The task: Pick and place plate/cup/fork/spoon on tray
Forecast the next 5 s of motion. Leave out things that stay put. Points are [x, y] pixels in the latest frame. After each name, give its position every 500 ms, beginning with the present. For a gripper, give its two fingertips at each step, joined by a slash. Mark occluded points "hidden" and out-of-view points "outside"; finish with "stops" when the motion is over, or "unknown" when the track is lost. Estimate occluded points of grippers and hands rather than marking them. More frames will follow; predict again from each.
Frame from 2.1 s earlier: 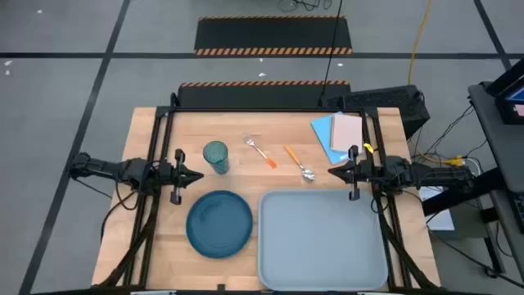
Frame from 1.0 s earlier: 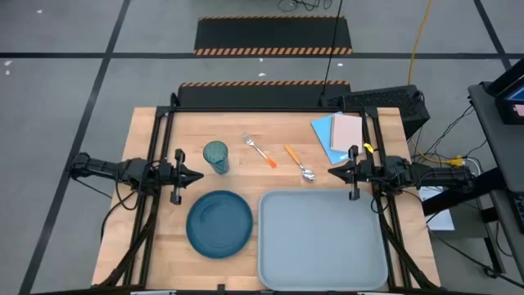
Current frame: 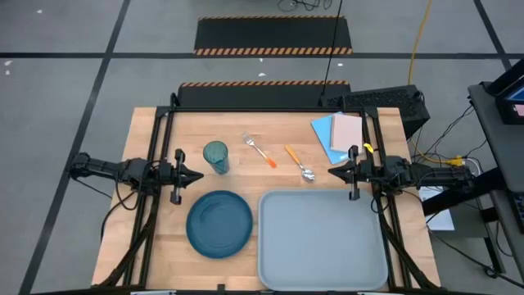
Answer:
robot's left gripper: [204, 176]/[204, 177] [204, 176]/[204, 177] [204, 176]/[204, 177] [204, 176]/[204, 177] [204, 176]/[204, 177] [204, 176]/[204, 177] [203, 175]/[203, 176] [192, 166]/[192, 167] [175, 157]/[174, 158] [191, 159]/[191, 161] [219, 178]/[219, 179]

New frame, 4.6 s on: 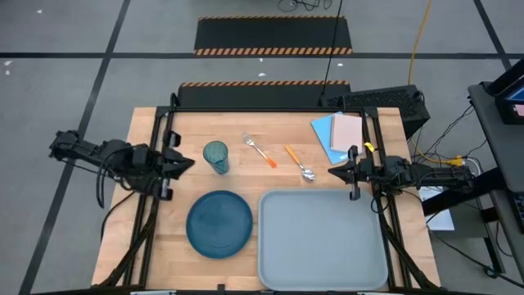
robot's left gripper: [198, 163]/[198, 165] [219, 178]/[219, 179] [223, 167]/[223, 168] [222, 165]/[222, 167] [225, 155]/[228, 161] [230, 149]/[234, 155] [221, 147]/[226, 152] [211, 156]/[216, 162] [214, 158]/[219, 167] [217, 163]/[218, 167] [225, 168]/[225, 168]
robot's right gripper: [328, 172]/[328, 172] [333, 170]/[333, 170] [309, 175]/[309, 175] [293, 181]/[293, 181] [297, 180]/[297, 180] [297, 180]/[297, 180] [299, 188]/[299, 188] stops

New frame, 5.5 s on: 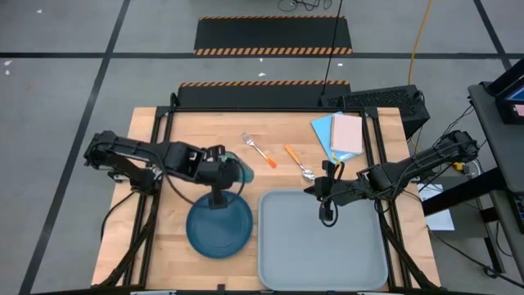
teal translucent cup: [237, 167] [259, 183] [281, 198] stops
robot's left gripper: [234, 180]/[234, 181] [253, 197]/[253, 197] [275, 213]/[275, 214] [275, 219]/[275, 220] [273, 217]/[272, 218] [273, 215]/[272, 216] [279, 210]/[276, 218] [281, 203]/[278, 213] [276, 213]/[274, 224] [266, 237]/[267, 250] [260, 245]/[262, 257]
robot's right gripper: [304, 189]/[304, 189] [304, 188]/[304, 188] [317, 195]/[317, 195] [322, 193]/[322, 193] [324, 192]/[324, 192] [324, 192]/[324, 192] [322, 192]/[322, 192] [321, 192]/[321, 192] [318, 190]/[318, 190] [314, 197]/[314, 197] [317, 209]/[317, 209]

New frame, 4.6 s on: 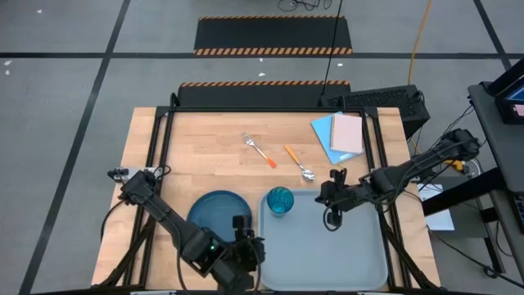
dark blue plate: [219, 224] [219, 224] [219, 224] [219, 224] [218, 224] [217, 225] [218, 225] [225, 222] [234, 213] [244, 195] [274, 180]
robot's left gripper: [265, 240]/[266, 253] [258, 244]/[260, 256] [246, 243]/[252, 252] [242, 244]/[249, 252] [237, 243]/[243, 251] [234, 246]/[235, 248] [230, 254]/[230, 255] [233, 252]/[233, 253] [236, 245]/[236, 246] [239, 228]/[239, 228] [253, 207]/[253, 207]
robot's right gripper: [315, 200]/[315, 200] [318, 211]/[318, 211] [320, 223]/[320, 223] [317, 219]/[317, 219] [313, 217]/[313, 217] [314, 217]/[314, 217] [312, 218]/[312, 218] [311, 219]/[311, 219] [311, 219]/[311, 219] [311, 219]/[311, 219] [313, 236]/[313, 235]

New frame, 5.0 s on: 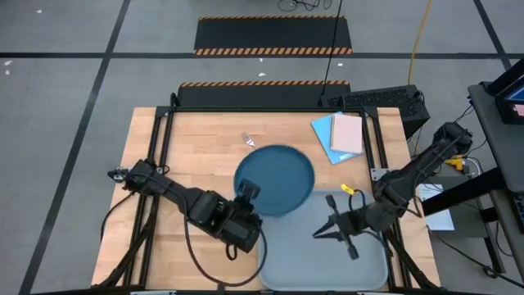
dark blue plate: [274, 180] [281, 159] [286, 143] [288, 146] [291, 147] [307, 163] [328, 185] [333, 204] [328, 216] [324, 223] [322, 227]
robot's left gripper: [253, 207]/[253, 207] [259, 180]/[258, 180] [263, 168]/[262, 168] [263, 169]/[263, 169] [267, 168]/[265, 171] [271, 170]/[267, 178] [249, 185]/[252, 194] [243, 194]/[246, 202] stops
robot's right gripper: [313, 236]/[313, 235] [314, 210]/[315, 200] [306, 185]/[308, 177] [305, 175]/[305, 168] [304, 178]/[304, 177] [308, 181]/[308, 181] [331, 203]/[331, 202] [330, 233]/[330, 233] [327, 249]/[327, 249] [322, 255]/[322, 255] [321, 263]/[321, 258]

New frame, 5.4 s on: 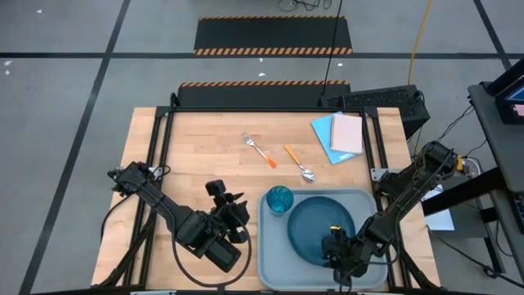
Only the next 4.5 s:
robot's left gripper: [244, 193]/[247, 200] [244, 191]/[247, 198] [245, 190]/[248, 197] [245, 187]/[248, 194] [247, 178]/[251, 184] [247, 153]/[250, 158] [246, 132]/[251, 136] [252, 135]/[258, 136] [258, 143]/[264, 143] [258, 154]/[264, 153]
robot's right gripper: [323, 266]/[323, 260] [327, 258]/[328, 255] [333, 268]/[333, 266] [333, 270]/[333, 268] [325, 228]/[325, 225] [323, 209]/[324, 207] [323, 206]/[323, 203] [320, 203]/[321, 201] [319, 198]/[319, 196] [317, 197]/[317, 195]

